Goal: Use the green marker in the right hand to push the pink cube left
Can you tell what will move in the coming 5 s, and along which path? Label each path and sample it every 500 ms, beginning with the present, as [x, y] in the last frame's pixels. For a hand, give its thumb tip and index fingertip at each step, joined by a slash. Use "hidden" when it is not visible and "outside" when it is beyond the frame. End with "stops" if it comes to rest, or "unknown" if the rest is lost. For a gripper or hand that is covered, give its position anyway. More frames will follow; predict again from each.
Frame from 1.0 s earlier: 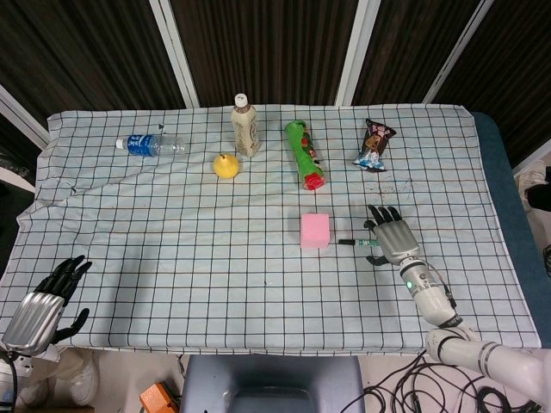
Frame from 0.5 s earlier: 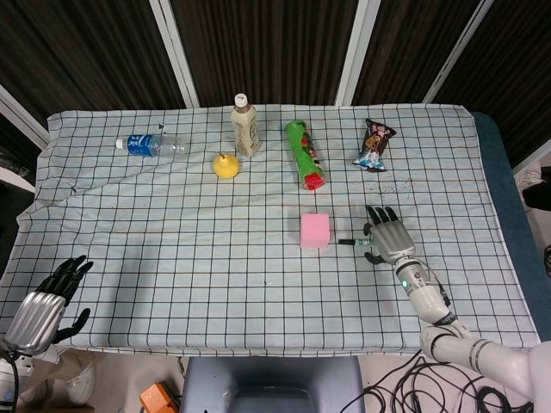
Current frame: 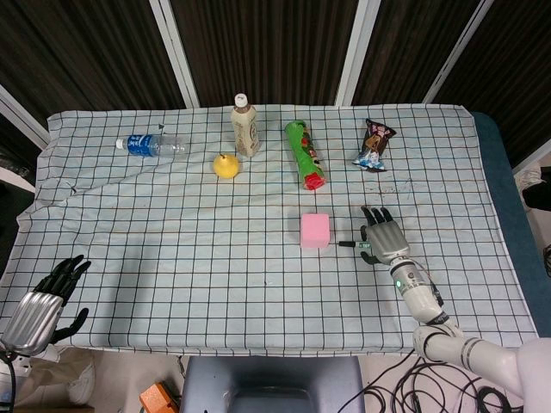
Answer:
pink cube: [315, 231] [315, 231] [315, 231] [315, 231] [315, 231] [315, 231] [315, 231] [304, 231] [277, 233] [243, 234] [221, 234]
green marker with black cap: [362, 244] [362, 247] [362, 249] [359, 249] [355, 249] [352, 245] [352, 237] [343, 234] [314, 234] [280, 236] [259, 236]
left robot hand: [86, 309]/[90, 262] [86, 310]/[90, 262] [85, 310]/[89, 262] [84, 310]/[88, 262] [82, 310]/[87, 262] [81, 310]/[85, 262] [81, 309]/[84, 261] [79, 307]/[82, 260] [78, 307]/[80, 259] [75, 307]/[76, 259] [72, 307]/[72, 259]
right robot hand: [362, 253]/[364, 237] [363, 251]/[366, 241] [361, 252]/[364, 240] [358, 253]/[361, 240] [354, 252]/[356, 241] [351, 248]/[353, 236] [352, 242]/[351, 226] [341, 239]/[336, 224] [310, 239]/[304, 226] [275, 241]/[268, 228] [254, 241]/[247, 227]

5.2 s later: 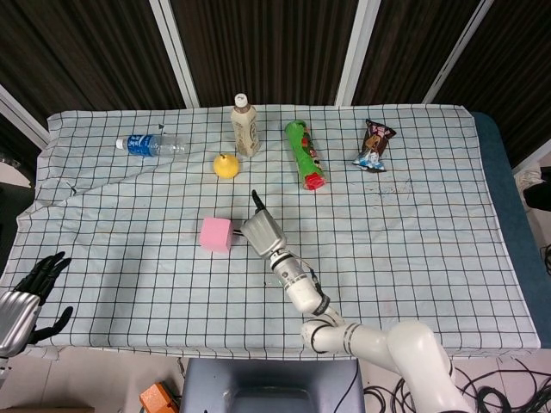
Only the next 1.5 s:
green marker with black cap: [256, 235] [348, 238] [377, 246] [381, 250]
right robot hand: [251, 240]/[244, 226] [348, 244]/[341, 226] [377, 252]/[373, 233] [388, 258]/[379, 228]

